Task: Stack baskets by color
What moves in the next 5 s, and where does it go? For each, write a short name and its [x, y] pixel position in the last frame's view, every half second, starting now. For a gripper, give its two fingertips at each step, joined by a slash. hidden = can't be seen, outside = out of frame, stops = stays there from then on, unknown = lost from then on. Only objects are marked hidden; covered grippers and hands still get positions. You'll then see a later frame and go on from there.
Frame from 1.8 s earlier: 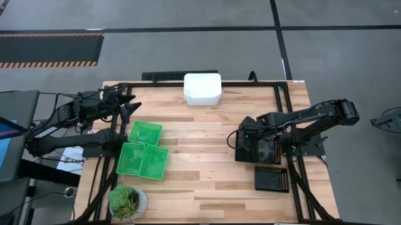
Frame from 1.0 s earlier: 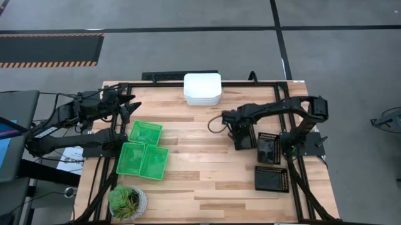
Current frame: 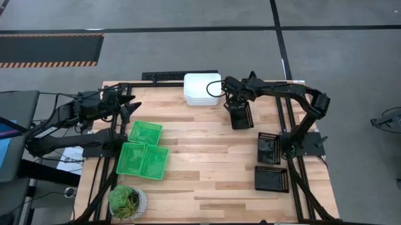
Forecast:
black plastic basket: [269, 148] [269, 148] [269, 148] [269, 148] [271, 148] [274, 141] [261, 130] [249, 118] [241, 112] stops
robot's left gripper: [136, 97]/[141, 103] [135, 99]/[141, 105] [138, 104]/[142, 111] [138, 103]/[142, 111] [137, 102]/[142, 109] [136, 99]/[141, 106] stops
robot's right gripper: [235, 101]/[238, 98] [253, 122]/[257, 118] [253, 144]/[262, 142] [255, 145]/[263, 144] [260, 146]/[263, 146] [264, 140]/[264, 140] [261, 111]/[261, 111] [242, 96]/[243, 96] [240, 102]/[240, 102] [237, 106]/[237, 106] [236, 110]/[237, 110]

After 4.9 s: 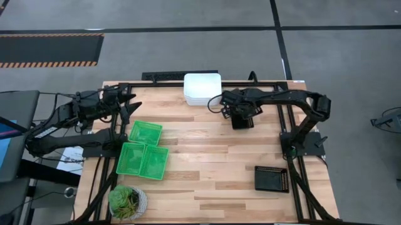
black plastic basket: [241, 116] [240, 116] [240, 116] [241, 119] [240, 115] [239, 110] [237, 106] stops
black plastic basket: [241, 114] [240, 114] [240, 116] [241, 118] [240, 114] [239, 110] [237, 105] stops
robot's right gripper: [236, 108]/[237, 108] [234, 112]/[235, 112] [233, 113]/[233, 113] [231, 119]/[231, 119] [231, 115]/[234, 114] [229, 106]/[235, 104] [227, 100]/[235, 97] [244, 132]/[252, 128] [255, 177]/[263, 171] [268, 197]/[273, 187] [267, 198]/[271, 189]

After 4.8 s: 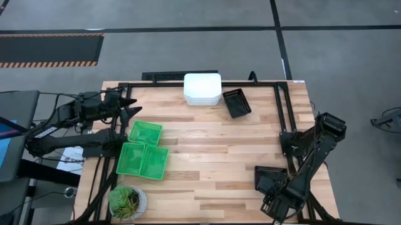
black plastic basket: [271, 179] [269, 178] [264, 172] [249, 153] [240, 139] [237, 112] [239, 100] [238, 101] [237, 102] stops
robot's right gripper: [266, 198]/[271, 189] [267, 198]/[270, 190] [259, 184]/[260, 183] [239, 160]/[239, 159] [231, 146]/[231, 146] [233, 107]/[233, 107] [232, 98]/[232, 98] [231, 101]/[232, 101] [228, 102]/[230, 101] [221, 100]/[223, 99] [234, 95]/[237, 94]

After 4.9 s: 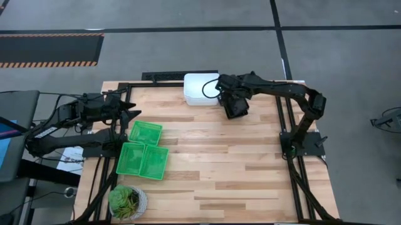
green plastic basket: [145, 134] [145, 134] [145, 134] [145, 134] [146, 134] [149, 133] [152, 133] [153, 133] [155, 133] [165, 132] [174, 131]
robot's left gripper: [136, 105]/[141, 111] [136, 104]/[141, 110] [136, 104]/[141, 110] [138, 109]/[143, 114] [146, 116]/[152, 123] [155, 123]/[159, 132] [163, 125]/[166, 134] [182, 114]/[185, 123] [157, 123]/[160, 133] [156, 131]/[160, 140] [185, 120]/[189, 127]
robot's right gripper: [232, 95]/[235, 94] [237, 96]/[244, 93] [241, 99]/[243, 98] [243, 107]/[243, 106] [238, 128]/[240, 126] [237, 134]/[240, 132] [237, 137]/[239, 135] [236, 138]/[238, 136] [235, 139]/[237, 137] [234, 141]/[236, 139] [230, 140]/[233, 138]

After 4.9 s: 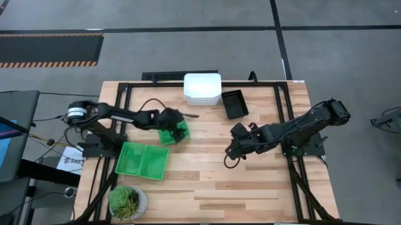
green plastic basket: [173, 131] [177, 129] [181, 127] [185, 125] [185, 125] [185, 125] [185, 125] [185, 127] stops
green plastic basket: [154, 162] [154, 162] [153, 162] [153, 162] [154, 162] [159, 159] [160, 144] [180, 112] [184, 123] [185, 126] [186, 128]
robot's left gripper: [181, 122]/[185, 130] [201, 111]/[204, 119] [170, 131]/[170, 141] [145, 122]/[146, 132] [144, 122]/[146, 131] [144, 121]/[146, 130] [143, 116]/[145, 125] [141, 113]/[143, 123] [140, 109]/[143, 118] stops
robot's right gripper: [231, 140]/[233, 138] [229, 139]/[231, 136] [201, 143]/[202, 140] [163, 154]/[164, 146] [160, 154]/[161, 145] [166, 149]/[167, 148] [170, 133]/[170, 133] [195, 109]/[195, 109] [197, 120]/[197, 120] [198, 125]/[199, 124] [198, 126]/[201, 124]

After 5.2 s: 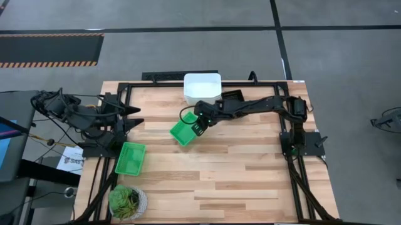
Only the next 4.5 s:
green plastic basket: [186, 130] [186, 130] [186, 130] [187, 129] [191, 128] [193, 125] stops
green plastic basket: [186, 129] [186, 129] [186, 129] [187, 129] [191, 127] [193, 125] stops
green plastic basket: [131, 159] [131, 159] [131, 159] [131, 159] [131, 159] [131, 159] [131, 159] [133, 159] [148, 153] [159, 149]
robot's left gripper: [140, 110]/[143, 120] [140, 112]/[143, 121] [140, 116]/[144, 125] [139, 123]/[145, 131] [134, 131]/[141, 140] [126, 142]/[133, 151] [134, 147]/[141, 155] [144, 152]/[150, 159] [169, 145]/[174, 153] [179, 147]/[181, 154]
robot's right gripper: [197, 125]/[201, 122] [196, 120]/[201, 116] [176, 131]/[179, 125] [186, 130]/[188, 126] [199, 120]/[201, 117] [199, 120]/[201, 117] [201, 127]/[203, 123] [203, 132]/[205, 128] [203, 134]/[205, 130] [205, 138]/[207, 134]

